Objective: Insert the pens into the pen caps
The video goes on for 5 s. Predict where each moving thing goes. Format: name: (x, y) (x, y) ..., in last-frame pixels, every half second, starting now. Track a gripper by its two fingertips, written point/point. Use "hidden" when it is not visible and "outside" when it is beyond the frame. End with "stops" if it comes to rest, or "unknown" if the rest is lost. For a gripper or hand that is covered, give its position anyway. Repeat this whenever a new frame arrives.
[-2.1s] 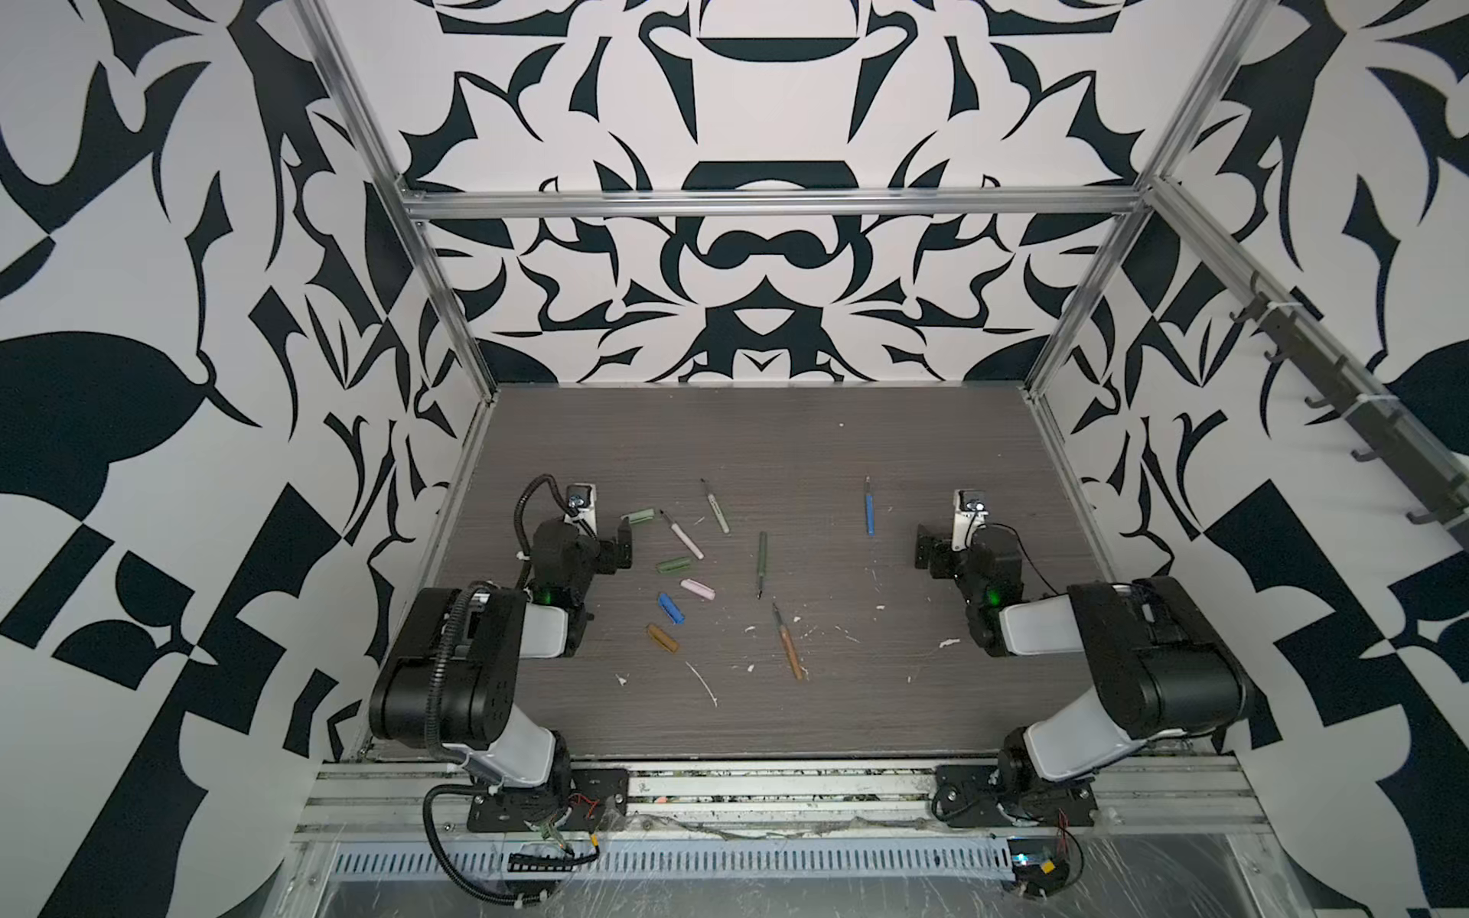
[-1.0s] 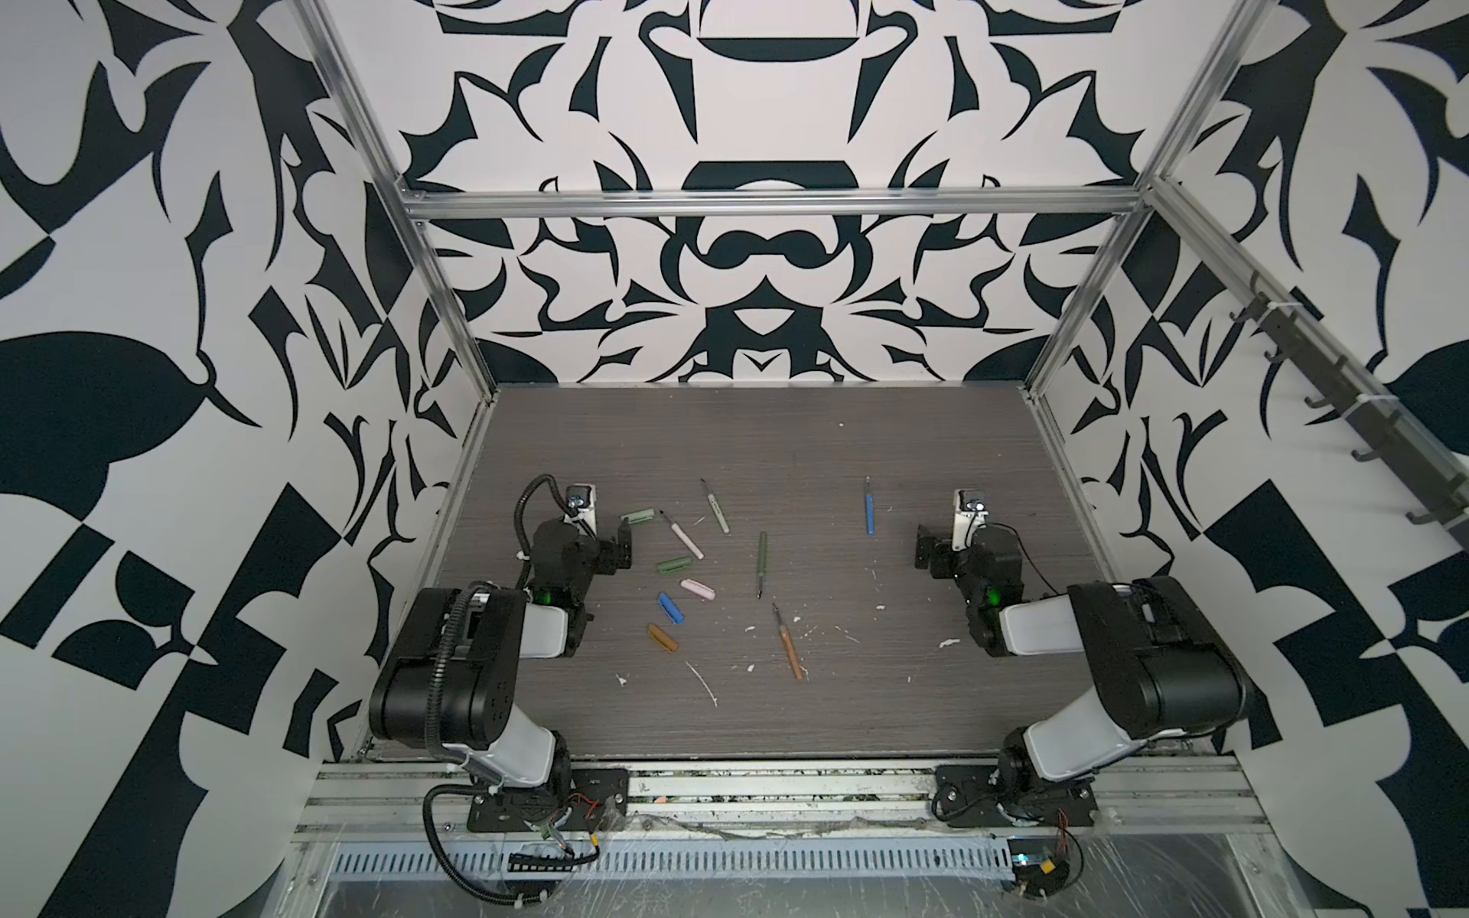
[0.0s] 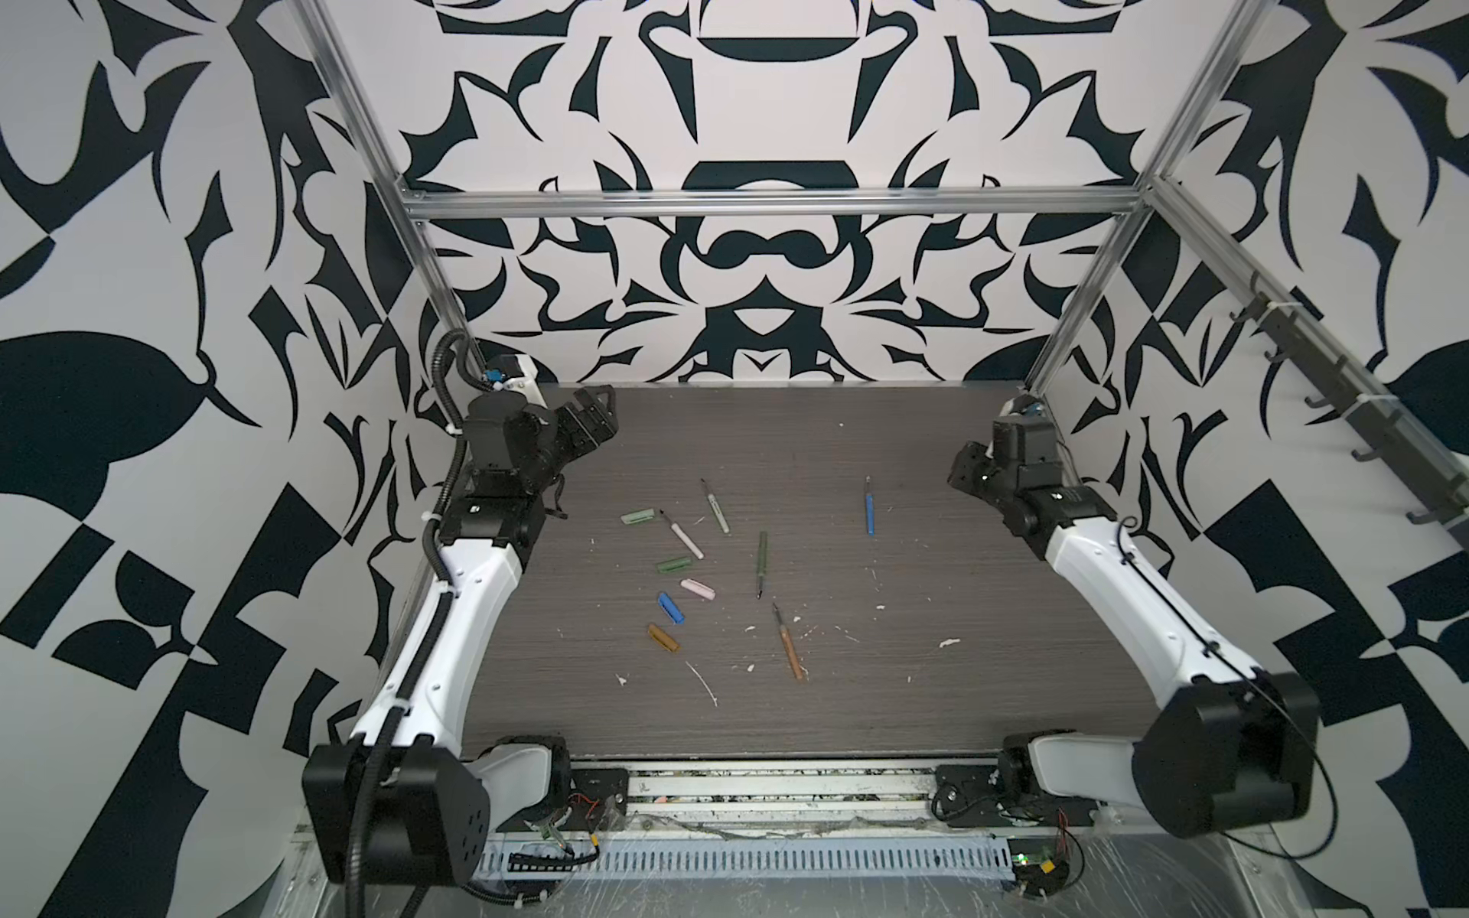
robot's left gripper: (565, 413)/(609, 391) (637, 465)/(663, 437) (626, 454)/(650, 423) (620, 457)/(645, 426) (620, 459)/(645, 427) (621, 462)/(645, 429) (621, 461)/(644, 428) (615, 462)/(638, 428) (591, 461)/(612, 425) stops
robot's right gripper: (959, 454)/(983, 464) (819, 538)/(826, 536) (731, 549)/(734, 547) (725, 544)/(728, 542) (736, 538)/(739, 537) (736, 539)/(739, 536) (724, 530)/(729, 527) (693, 526)/(700, 522) (661, 521)/(676, 511) (662, 547)/(673, 534) (667, 559)/(674, 546)

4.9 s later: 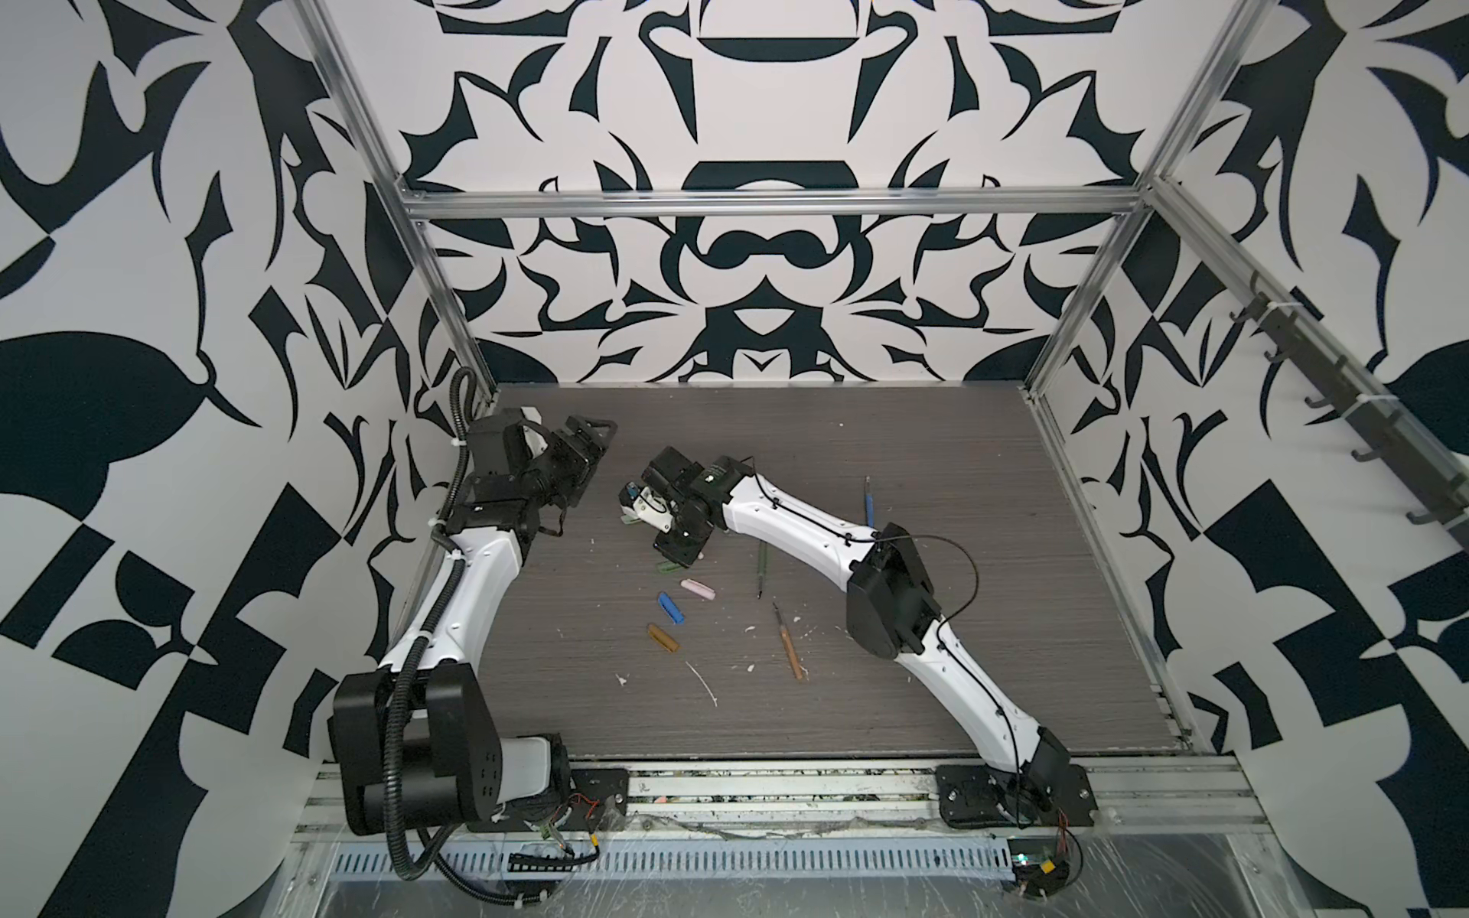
dark green pen cap: (675, 565) (675, 565) (674, 564) (673, 562) hidden (835, 553) stops
robot's left gripper: (593, 464)/(613, 427) (594, 464)/(614, 427) (594, 464)/(614, 427) (594, 463)/(614, 427) (619, 464)/(642, 430) (629, 465)/(652, 433) stops
robot's right gripper: (667, 558)/(675, 545) (671, 572)/(677, 560) (668, 568)/(672, 562) (667, 547)/(671, 542) (791, 530)/(798, 527) (830, 557)/(844, 555) (800, 543)/(817, 537) (753, 549)/(769, 543) (754, 563)/(764, 560) (758, 567)/(771, 558) (785, 585)/(798, 575)

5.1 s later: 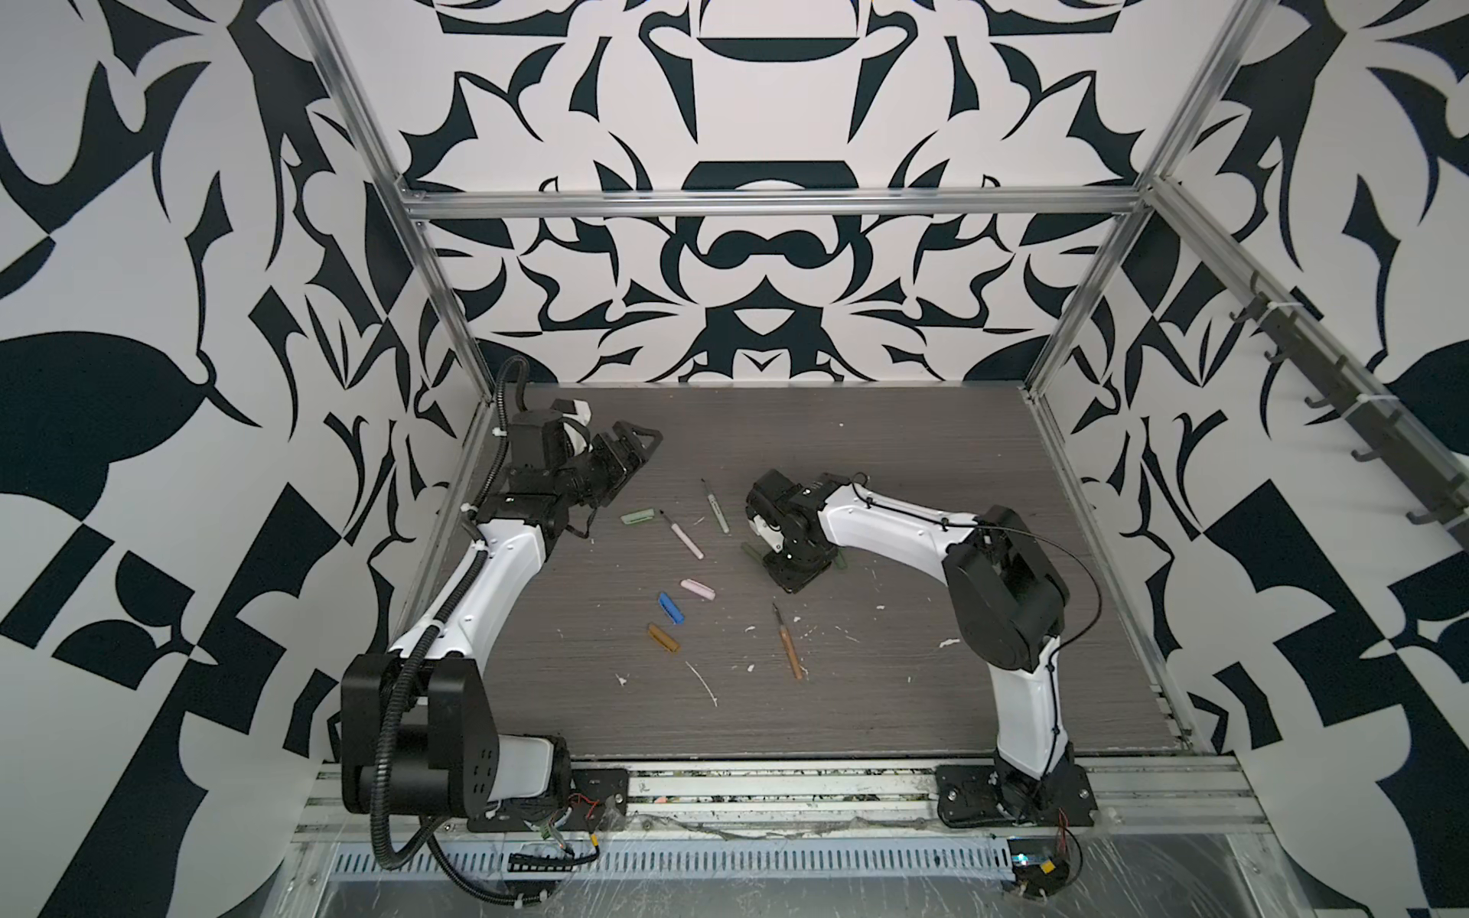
robot's left gripper: (634, 466)/(660, 438) (674, 470)/(709, 457) (718, 493)/(755, 512) (752, 533)/(763, 569) (763, 541)/(766, 574) (758, 551)/(762, 581) (761, 554)/(764, 579) (757, 558)/(761, 575) (752, 569)/(758, 584) stops
robot's right gripper: (786, 585)/(799, 575) (790, 586)/(805, 576) (836, 588)/(852, 583) (860, 580)/(876, 578) stops

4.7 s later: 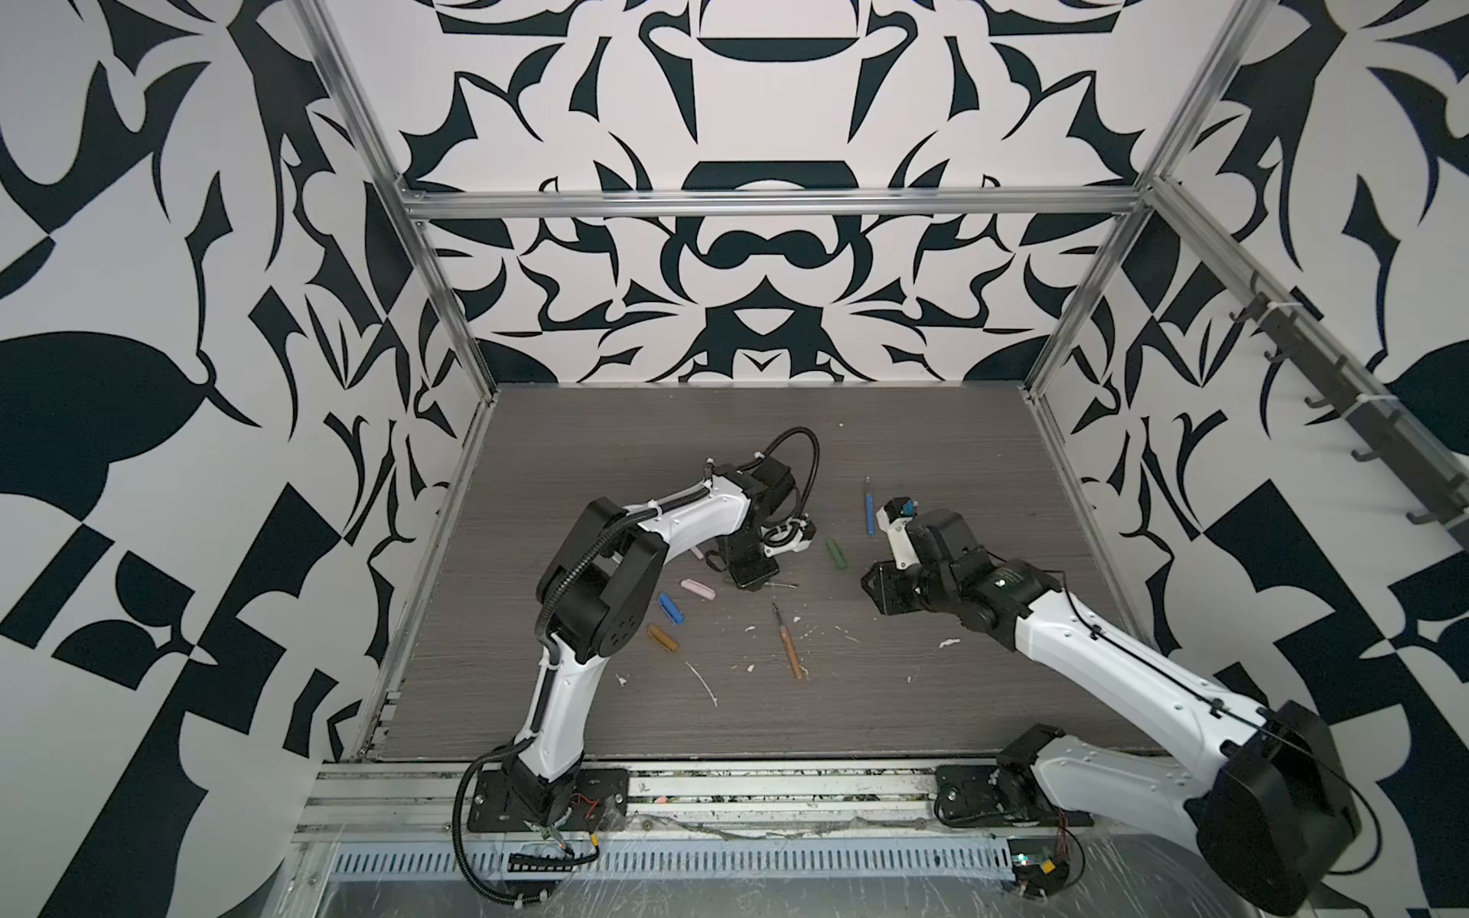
dark green pen: (762, 567) (764, 567) (762, 564) (760, 562) hidden hidden (796, 535) (811, 532) (815, 532) (816, 528) (801, 492)
robot's left gripper: (750, 576)/(756, 588) (747, 570)/(756, 581) (749, 578)/(756, 585) (744, 572)/(756, 581) (740, 584)/(746, 590) (751, 586)/(754, 589) (788, 558)/(792, 561) (797, 562)/(801, 564) (802, 561)/(815, 569) (810, 561)/(815, 564) (801, 549)/(805, 551)
robot's right gripper: (862, 582)/(878, 580) (862, 580)/(878, 578) (863, 578)/(878, 577) (863, 578)/(878, 577) (863, 577)/(876, 577) (841, 576)/(856, 577) (818, 548)/(837, 553) (805, 531)/(815, 536) (803, 530)/(806, 531) (804, 528)/(806, 529) (811, 528)/(821, 531)

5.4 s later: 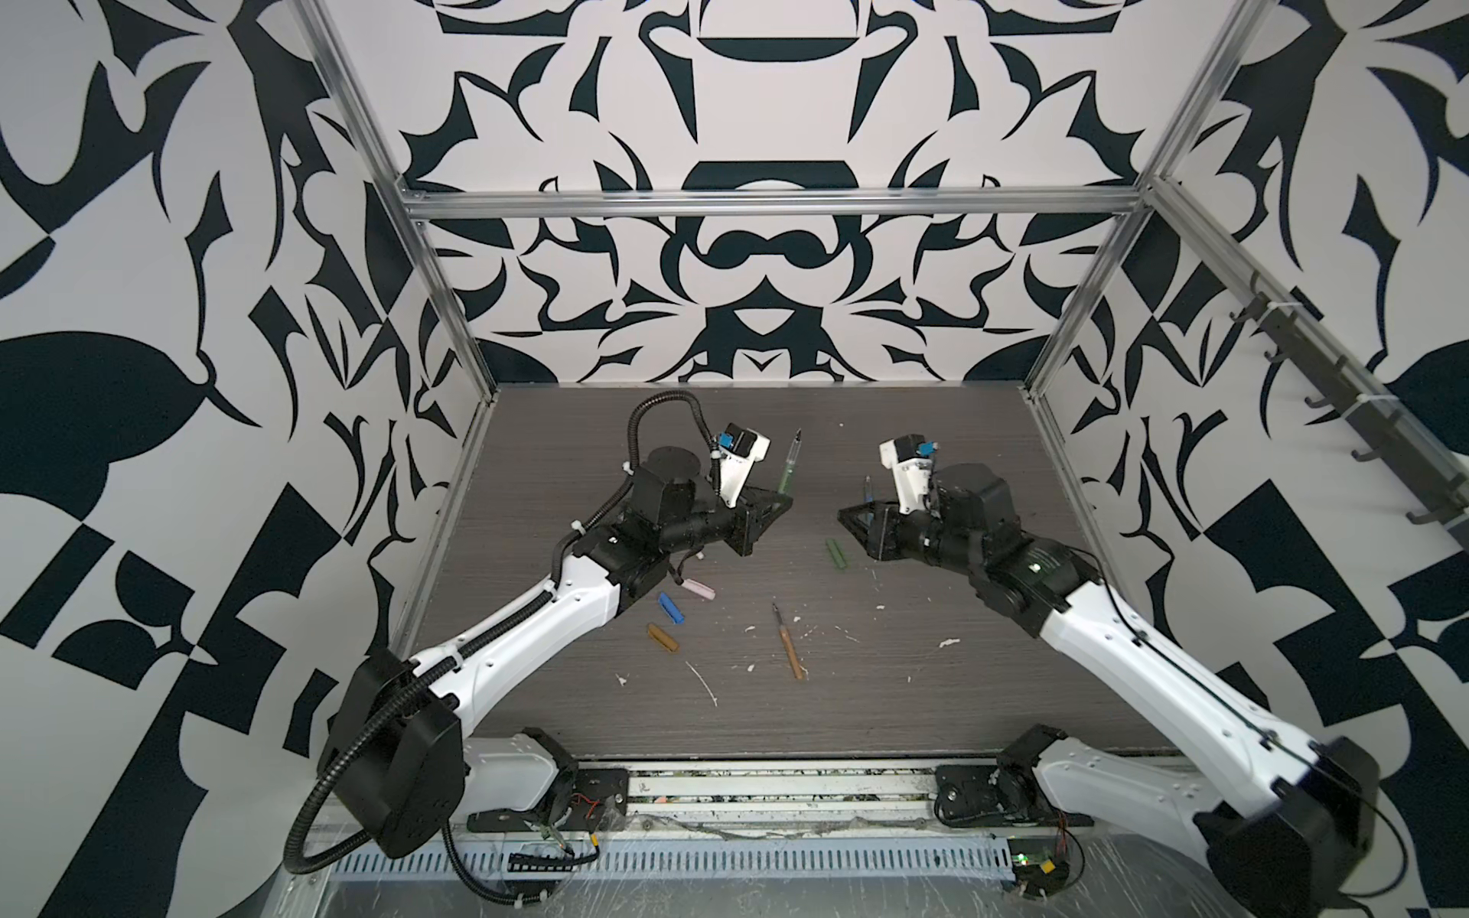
dark green pen: (790, 466) (813, 469) (819, 474) (822, 478) (823, 482) stops
robot's left gripper: (785, 499)/(789, 502) (812, 500)/(815, 505) (819, 505)/(822, 511) (821, 510)/(823, 515) (823, 515)/(825, 520) stops
robot's right gripper: (837, 516)/(844, 516) (836, 539)/(838, 539) (844, 545)/(847, 545) (836, 554)/(840, 553) (828, 552)/(833, 551) (828, 542)/(835, 541) (829, 551)/(838, 549) (826, 551)/(833, 549) (816, 554)/(827, 551) (810, 551)/(818, 550) (807, 552)/(814, 551)

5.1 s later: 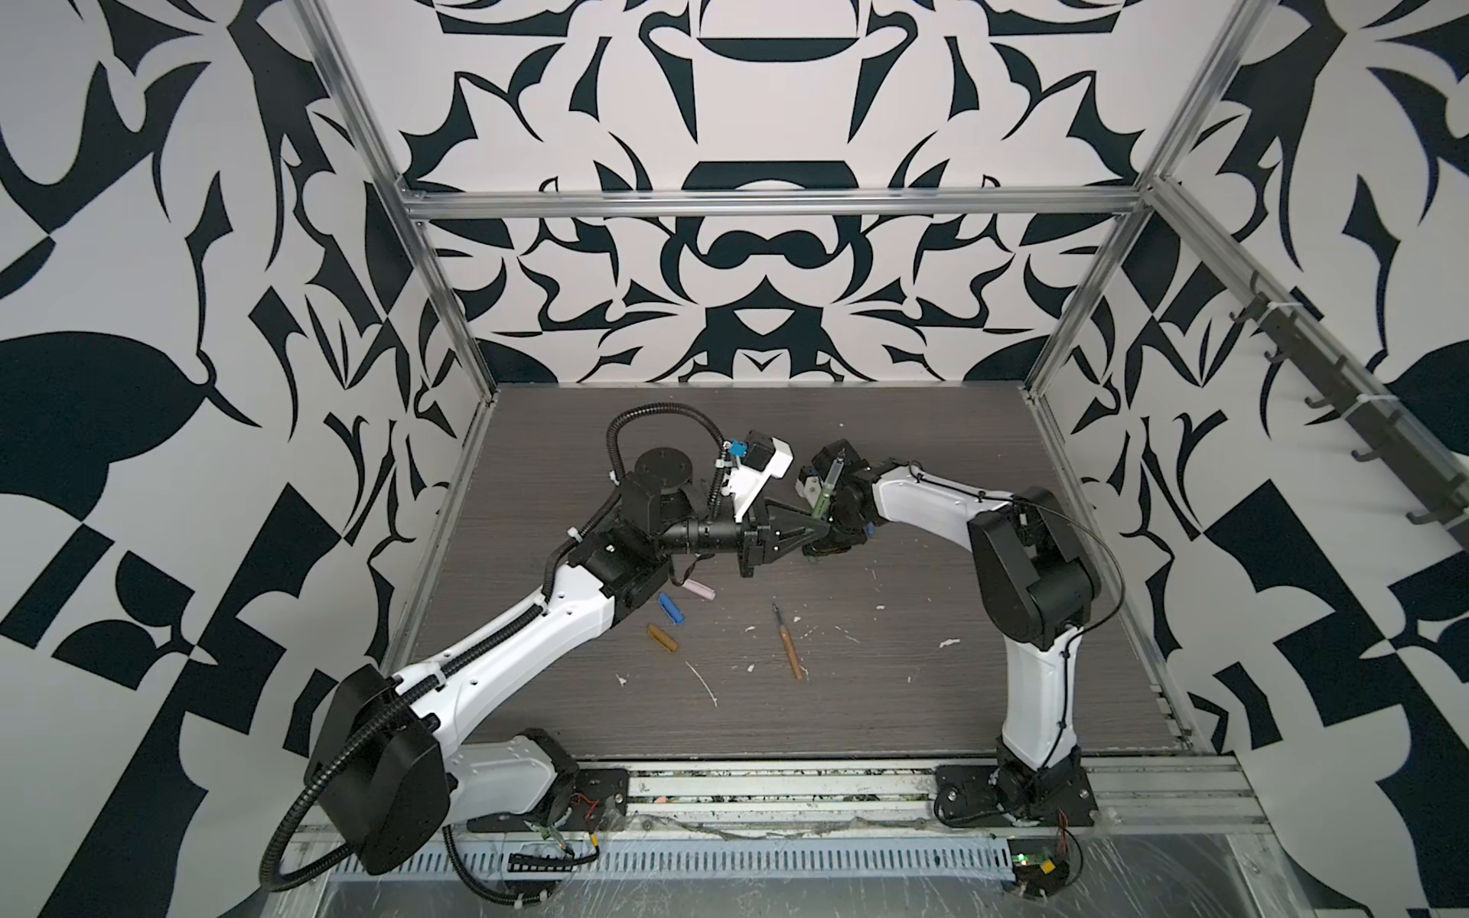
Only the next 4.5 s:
dark green pen cap: hidden hidden (858, 431) (852, 403) (836, 387) (825, 396) (818, 406) (815, 416) (815, 425) (808, 443)
dark green pen: (826, 493) (812, 477) (799, 465) (796, 463) (799, 466) stops
robot's left gripper: (826, 523)/(827, 528) (820, 511)/(822, 515) (798, 491)/(802, 496) (797, 491)/(801, 496) (801, 496)/(805, 501) stops
robot's right gripper: (805, 552)/(811, 551) (812, 546)/(817, 545) (835, 471)/(840, 470) (848, 397)/(853, 396) (823, 394)/(827, 393) (819, 397)/(822, 396) (812, 410)/(815, 408) (805, 423)/(809, 421) (806, 433)/(810, 431) (801, 452)/(805, 450)

